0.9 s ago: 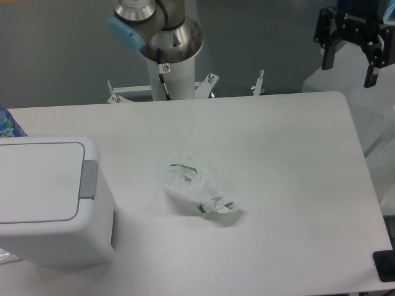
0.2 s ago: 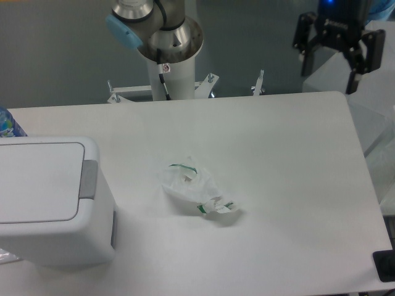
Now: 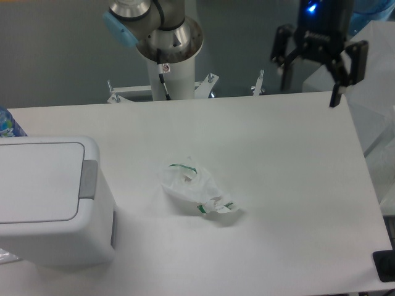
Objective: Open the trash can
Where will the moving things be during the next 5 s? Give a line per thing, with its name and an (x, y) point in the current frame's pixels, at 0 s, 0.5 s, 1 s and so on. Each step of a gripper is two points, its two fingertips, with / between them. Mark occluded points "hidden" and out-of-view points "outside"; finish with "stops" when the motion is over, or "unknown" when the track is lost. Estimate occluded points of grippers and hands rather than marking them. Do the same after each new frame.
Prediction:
gripper: (332, 103)/(286, 88) (265, 141)/(213, 129) (195, 162)/(146, 149) (156, 177)/(107, 165) (145, 179)/(96, 169) (137, 191)/(87, 182) (134, 192)/(85, 183) (135, 192)/(87, 183) (137, 192)/(89, 184) (137, 193)/(89, 183) (176, 190)/(122, 180)

